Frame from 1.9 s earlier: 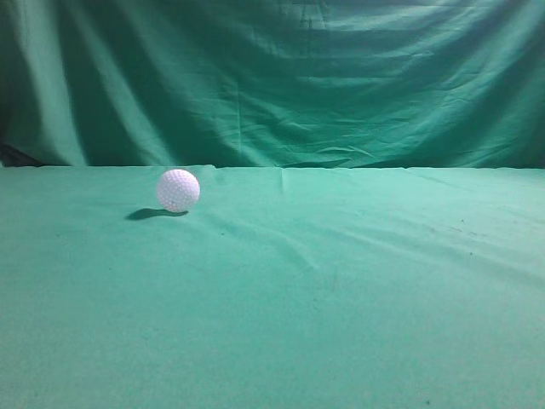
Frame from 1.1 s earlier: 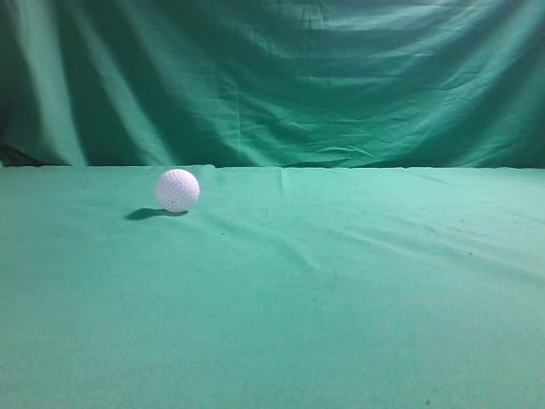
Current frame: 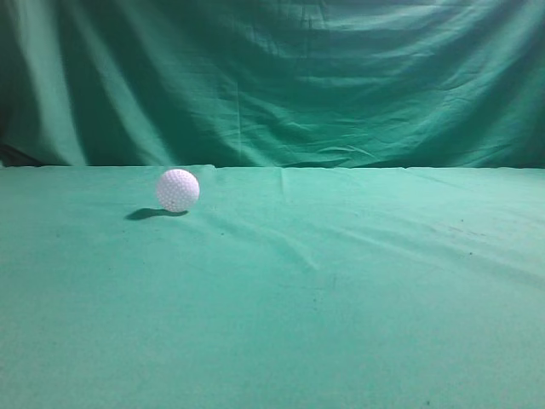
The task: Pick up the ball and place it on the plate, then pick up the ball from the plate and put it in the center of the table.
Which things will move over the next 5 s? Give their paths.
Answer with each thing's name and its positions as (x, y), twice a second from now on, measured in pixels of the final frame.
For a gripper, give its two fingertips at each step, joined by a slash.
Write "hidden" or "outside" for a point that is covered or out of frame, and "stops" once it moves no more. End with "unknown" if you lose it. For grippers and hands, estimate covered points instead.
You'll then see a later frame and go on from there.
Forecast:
white dimpled ball: (178, 190) (178, 190) (178, 190) (178, 190) (178, 190) (178, 190) (178, 190) (178, 190) (180, 174) (146, 55) (34, 18)
left gripper: outside outside outside outside (88, 90)/(101, 84) (163, 129)/(178, 124) (154, 179)/(212, 179) (160, 195)/(212, 199) (166, 177)/(207, 181) (130, 54)/(176, 55) (29, 8)/(52, 8)

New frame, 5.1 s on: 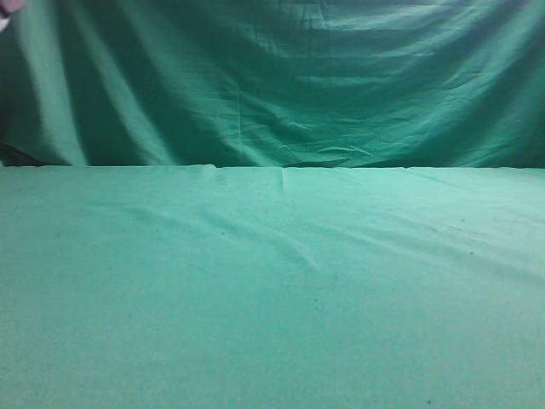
white dimpled ball: (1, 20) hidden hidden hidden hidden (54, 204) (162, 212) (287, 217) (366, 219) stops

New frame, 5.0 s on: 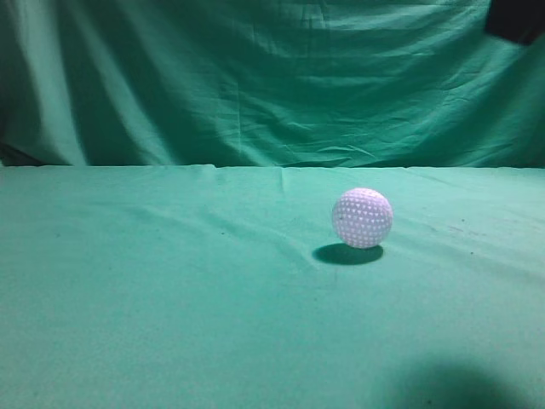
white dimpled ball: (362, 218) (362, 218) (362, 218) (363, 218) (363, 211) (308, 128) (231, 129) (180, 137) (173, 156) (166, 175) (161, 188)
right gripper: (499, 34)/(521, 41) (381, 113)/(419, 115) (335, 182)/(409, 177) (339, 231)/(402, 223) (343, 221)/(392, 217) (290, 132)/(336, 137) (212, 133)/(256, 137) (162, 134)/(205, 137) outside outside outside

